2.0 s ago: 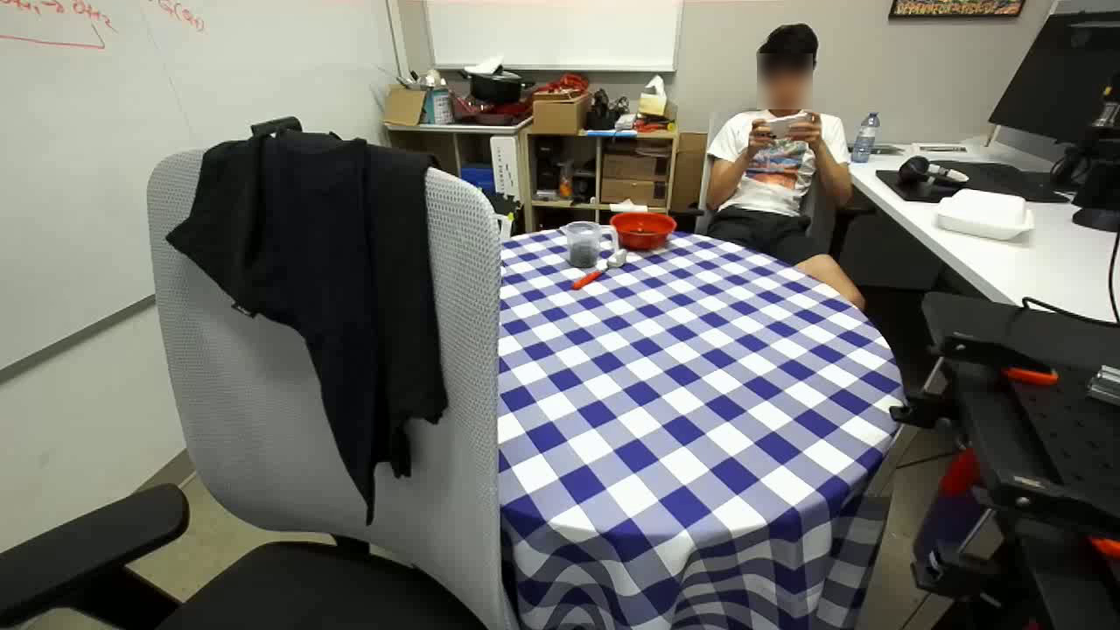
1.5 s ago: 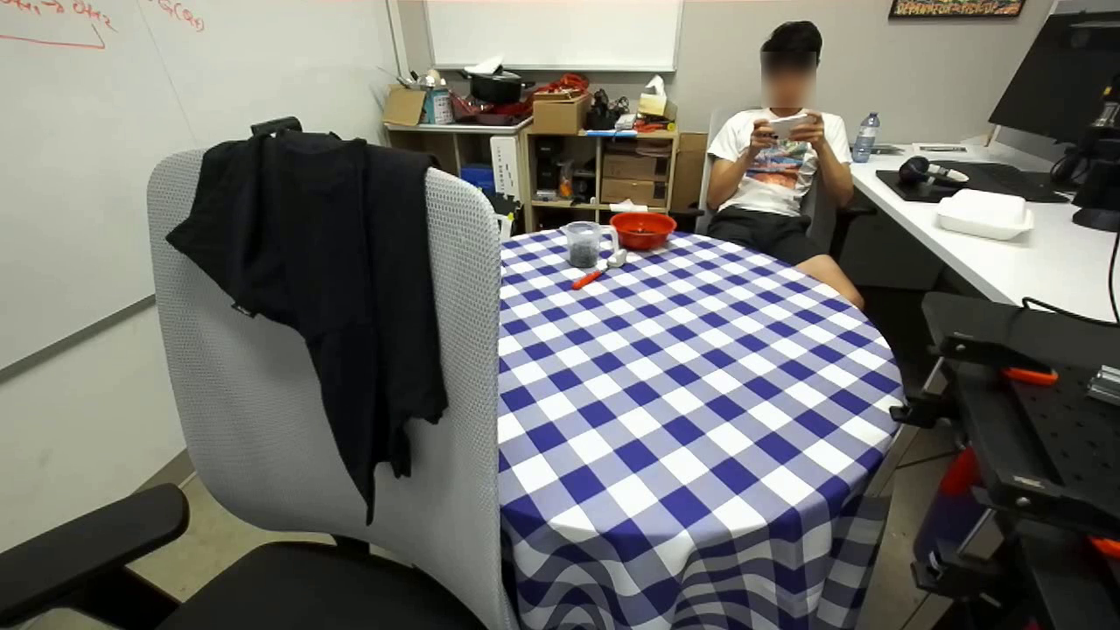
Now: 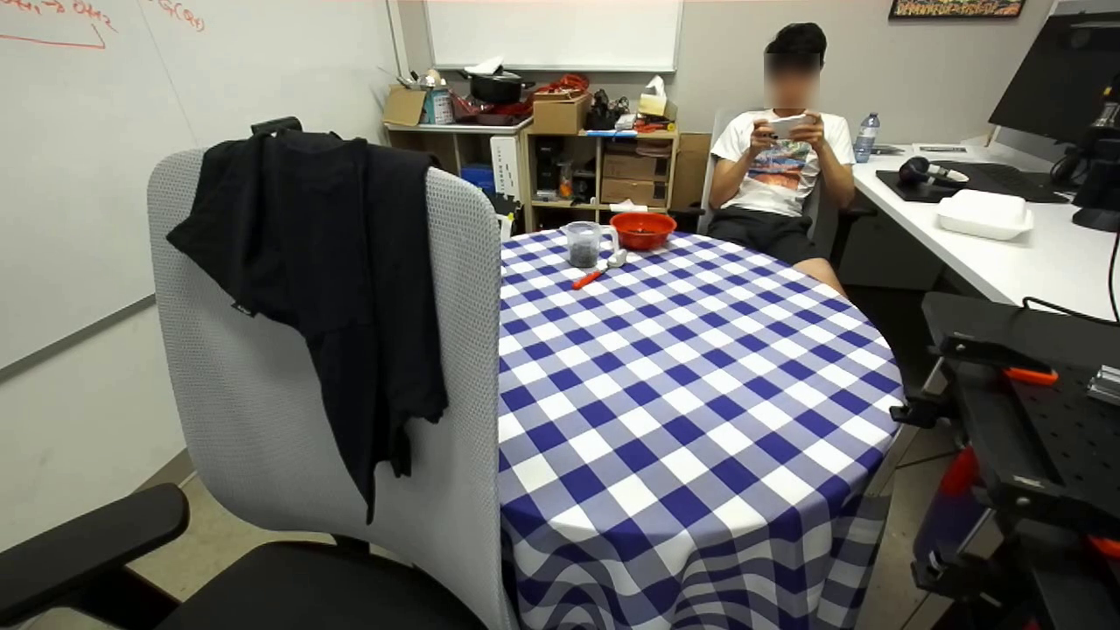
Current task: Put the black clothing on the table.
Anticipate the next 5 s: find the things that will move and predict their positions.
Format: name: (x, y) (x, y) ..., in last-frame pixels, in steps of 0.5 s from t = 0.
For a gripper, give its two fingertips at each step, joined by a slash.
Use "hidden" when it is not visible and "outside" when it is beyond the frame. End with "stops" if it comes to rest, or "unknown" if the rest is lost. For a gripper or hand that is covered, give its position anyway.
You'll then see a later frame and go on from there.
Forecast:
black clothing: (333, 277) (333, 277) (333, 277) (333, 277) (333, 277) (331, 275) (326, 271) (319, 255) (331, 209) (398, 168) (478, 165)
gripper: outside outside (404, 36)/(277, 17) (385, 132)/(270, 135) (373, 149)/(264, 153) (393, 153)/(317, 157) (371, 151)/(324, 154) (344, 129)/(334, 129) (363, 86)/(353, 86) (461, 53)/(452, 53) (535, 71)/(527, 71)

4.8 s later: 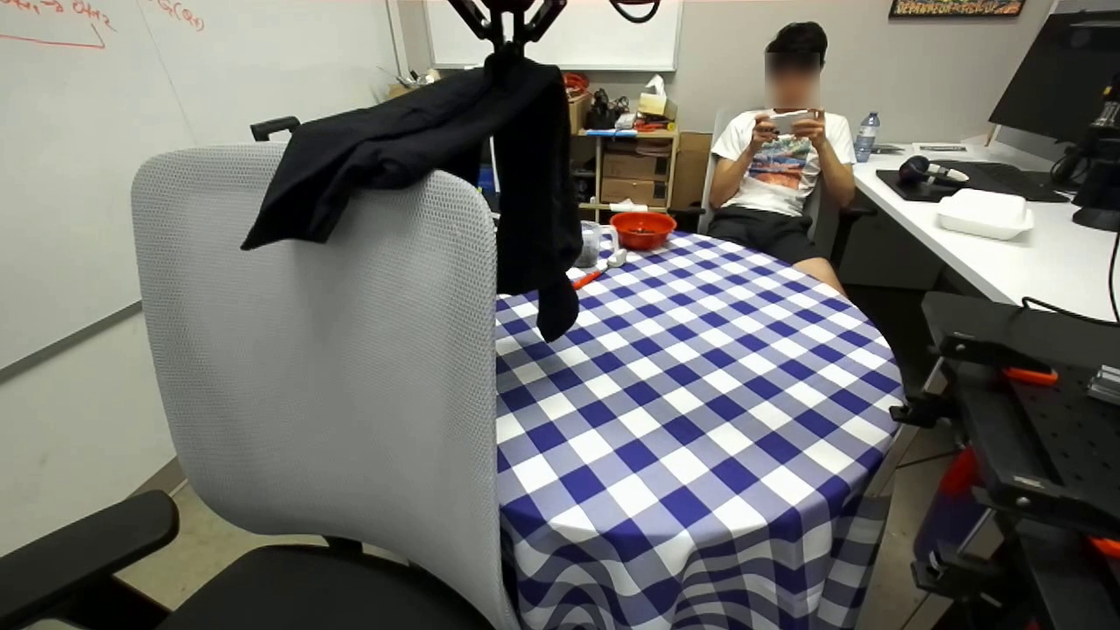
black clothing: (455, 168) (514, 160) (555, 151) (546, 159) (517, 235) (525, 309) (553, 364) (571, 369) (589, 374) stops
gripper: (513, 71)/(505, 70) (551, 50)/(543, 50) (557, 17)/(549, 16) (541, 15)/(532, 13) (495, 83)/(486, 82) (517, 202)/(509, 201) (576, 259)/(569, 259) (649, 267)/(632, 266) (692, 265)/(643, 263) (673, 210)/(607, 201) (730, 96)/(656, 94)

